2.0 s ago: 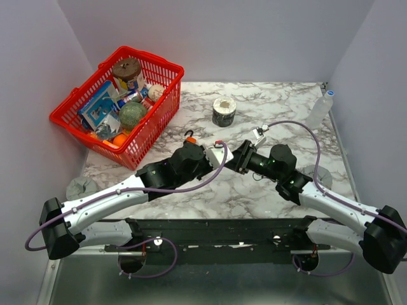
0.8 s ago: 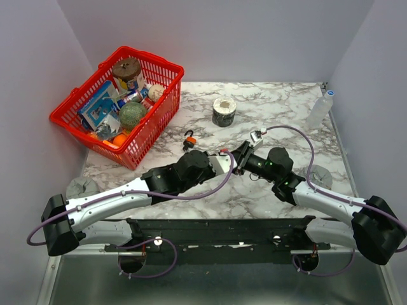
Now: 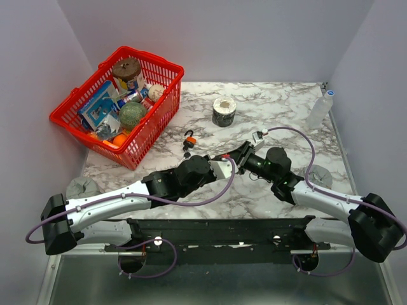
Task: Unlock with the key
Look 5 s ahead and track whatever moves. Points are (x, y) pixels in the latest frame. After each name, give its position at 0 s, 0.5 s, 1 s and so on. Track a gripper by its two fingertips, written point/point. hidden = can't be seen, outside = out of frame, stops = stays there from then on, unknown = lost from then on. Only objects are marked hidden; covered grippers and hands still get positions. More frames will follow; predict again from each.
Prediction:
robot's left gripper: (212, 163)/(212, 163) (213, 165)/(213, 165) (211, 164)/(211, 164) (211, 163)/(211, 163) (212, 163)/(212, 163) (211, 163)/(211, 163) (205, 155)/(215, 173) (204, 154)/(221, 164) (220, 160)/(228, 162) (222, 158)/(227, 159) (224, 156)/(224, 156)
robot's right gripper: (215, 157)/(217, 159) (216, 156)/(219, 160) (220, 159)/(222, 162) (216, 158)/(217, 162) (215, 159)/(216, 162) (215, 160)/(215, 161) (217, 161)/(217, 161) (226, 159)/(226, 159) stops

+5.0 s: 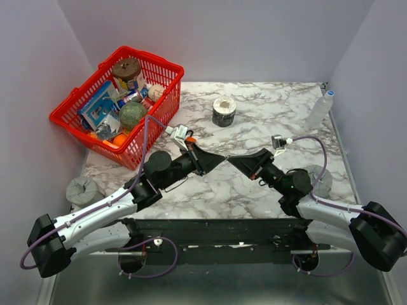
small silver key: (227, 157) (216, 159) (215, 177) (216, 186) hidden hidden hidden hidden (256, 136) (270, 127) (271, 128)
robot's left gripper: (224, 156)/(224, 156) (213, 153)/(213, 153) (215, 175)/(215, 175) (215, 184)/(215, 184) (215, 185)/(215, 185) (215, 185)/(215, 185) (215, 183)/(216, 186) (204, 155)/(219, 164) (224, 169)/(242, 170) (247, 169)/(263, 168) (249, 166)/(262, 167)
robot's right gripper: (228, 157)/(228, 157) (233, 158)/(232, 155) (226, 163)/(228, 158) (224, 185)/(224, 181) (220, 189)/(219, 185) (218, 190)/(217, 188) (217, 188)/(217, 188) (232, 159)/(232, 159) (264, 134)/(264, 134) (272, 130)/(272, 130) (273, 131)/(273, 131)

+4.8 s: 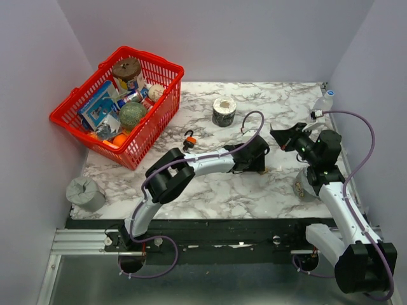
robot's left gripper: (248, 167)/(262, 167) (252, 166)/(265, 169) (254, 165)/(265, 172) (254, 167)/(260, 171) (238, 167)/(245, 172) (228, 168)/(242, 175) (239, 170)/(253, 173) (243, 165)/(257, 167) (242, 160)/(254, 164) (240, 159)/(251, 163) (237, 160)/(246, 164)

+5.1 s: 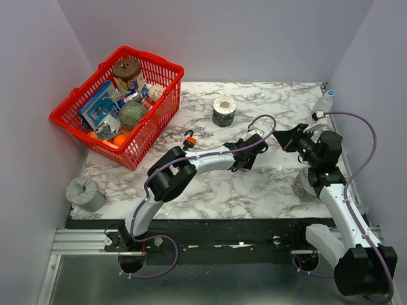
small silver key: (272, 129) (273, 129) (246, 152) (224, 162) (214, 159) (212, 156) stops
robot's left gripper: (238, 160)/(246, 164) (236, 161)/(243, 164) (216, 151)/(224, 151) (207, 151)/(213, 148) (208, 149)/(214, 146) stops
robot's right gripper: (275, 132)/(275, 132) (276, 133)/(276, 133) (250, 150)/(250, 150) (224, 166)/(224, 166) (216, 160)/(216, 160) stops

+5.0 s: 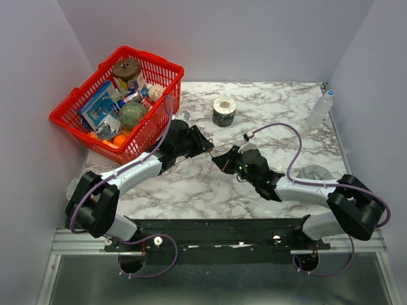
small silver key: (211, 154) (211, 154) (211, 154) (211, 154) (210, 153) (207, 151) (204, 148) (202, 145) (200, 144) (197, 144) hidden
brass padlock: (209, 146) (209, 146) (209, 146) (209, 146) (209, 145) (206, 142) (204, 139) (201, 136) (199, 134) hidden hidden
robot's left gripper: (206, 147)/(213, 145) (206, 147)/(213, 145) (206, 147)/(213, 145) (206, 147)/(213, 145) (206, 147)/(213, 145) (204, 145)/(210, 142) (202, 142)/(207, 139) (199, 139)/(205, 136) (195, 137)/(201, 134) (192, 137)/(199, 133) (192, 137)/(198, 133)
robot's right gripper: (213, 158)/(213, 158) (213, 158)/(213, 158) (214, 157)/(214, 157) (213, 157)/(213, 157) (213, 156)/(213, 156) (209, 153)/(209, 153) (206, 150)/(206, 150) (206, 147)/(206, 147) (203, 144)/(203, 144) (199, 144)/(199, 144) (197, 145)/(197, 145)

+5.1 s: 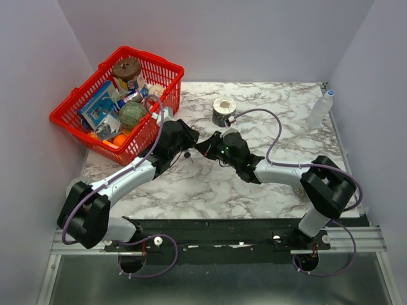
small silver key: hidden hidden hidden hidden hidden hidden hidden (218, 151) (220, 174) (218, 182) (216, 184)
brass padlock: hidden (196, 133) (197, 131) (203, 129) (212, 126) (220, 123) (222, 124) (220, 136) (226, 165) (225, 174) (225, 177)
robot's left gripper: (193, 137)/(199, 133) (195, 137)/(201, 133) (196, 136)/(202, 133) (205, 132)/(211, 130) (217, 124)/(222, 125) (219, 125)/(224, 126) (221, 126)/(225, 127) (218, 140)/(223, 141) (227, 163)/(228, 167) (225, 175)/(224, 180) (226, 175)/(224, 179)
robot's right gripper: (196, 144)/(196, 144) (200, 142)/(200, 142) (201, 140)/(201, 140) (210, 138)/(210, 138) (219, 131)/(219, 131) (221, 132)/(221, 132) (222, 134)/(222, 134) (235, 152)/(244, 145) (232, 155)/(239, 137) (229, 175)/(228, 157) (229, 174)/(228, 165)

